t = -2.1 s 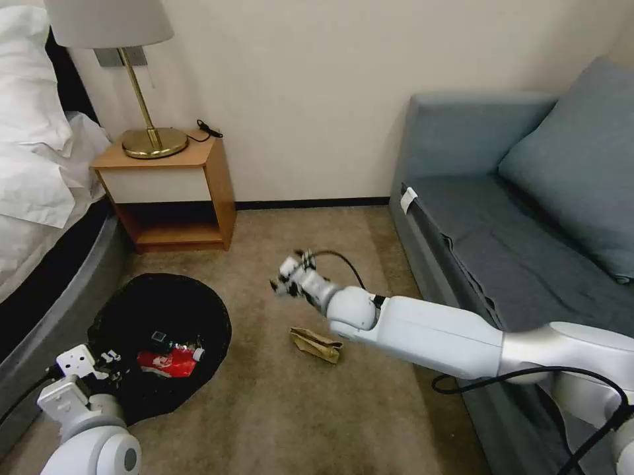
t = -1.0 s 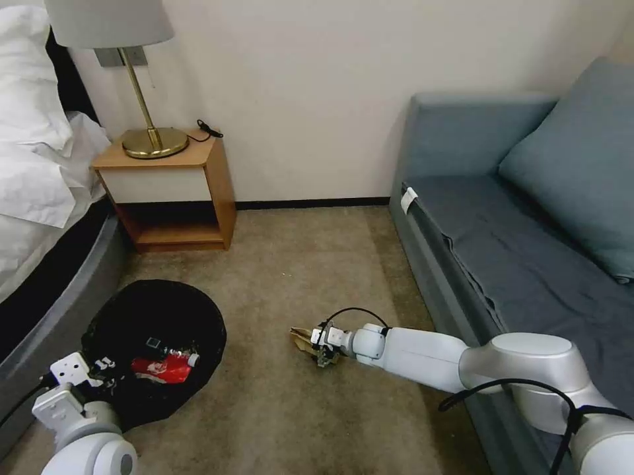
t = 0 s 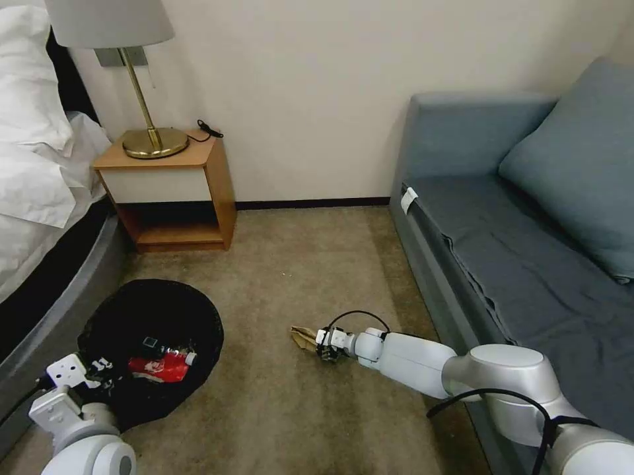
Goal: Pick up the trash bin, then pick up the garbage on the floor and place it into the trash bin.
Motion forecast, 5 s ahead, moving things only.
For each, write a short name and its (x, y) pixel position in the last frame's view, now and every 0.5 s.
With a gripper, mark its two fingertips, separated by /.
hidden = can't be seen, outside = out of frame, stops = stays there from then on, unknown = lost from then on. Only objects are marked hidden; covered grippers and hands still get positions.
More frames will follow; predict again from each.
black-lined trash bin: (151, 354) (151, 354) (152, 353) (157, 353) (160, 352) (163, 350) (165, 348) (166, 346) (166, 345) (173, 363) (179, 374)
crumpled brown paper bag: (317, 343) (314, 342) (307, 330) (284, 275) (252, 255) (205, 285) (157, 316) (154, 321) (164, 354) (182, 374) (191, 383)
robot's left gripper: (93, 355)/(94, 355) (94, 355)/(95, 354) (95, 354)/(96, 353) (100, 352)/(101, 351) (105, 352)/(107, 351) (109, 350)/(110, 349) (113, 347)/(114, 346) (113, 344)/(114, 343) (110, 345)/(111, 344) (122, 363)/(122, 362) (142, 387)/(143, 386)
robot's right gripper: (326, 330)/(320, 351) (321, 338)/(319, 344) (316, 336)/(316, 336) (323, 292)/(322, 292) (235, 264)/(235, 264) (221, 300)/(221, 300) (170, 324)/(170, 324) (166, 332)/(166, 332) (183, 312)/(165, 330) (195, 267)/(155, 303) (210, 250)/(167, 283)

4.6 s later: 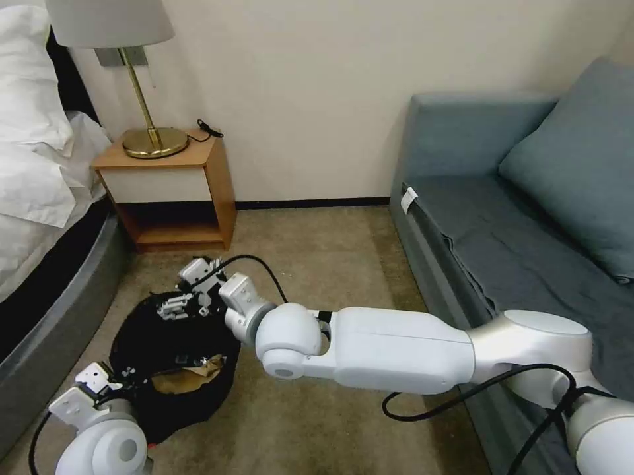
robot's left gripper: (129, 372)/(130, 371) (142, 387)/(143, 386) (119, 375)/(130, 366) (92, 364)/(131, 340) (128, 318)/(176, 306) (161, 307)/(209, 303) (174, 307)/(222, 305) (169, 307)/(220, 304) stops
robot's right gripper: (198, 257)/(155, 292) (210, 250)/(167, 283) (226, 244)/(184, 274) (245, 232)/(202, 258) (382, 184)/(334, 198) (507, 223)/(443, 224) (508, 259)/(444, 252) (485, 273)/(426, 267) stops

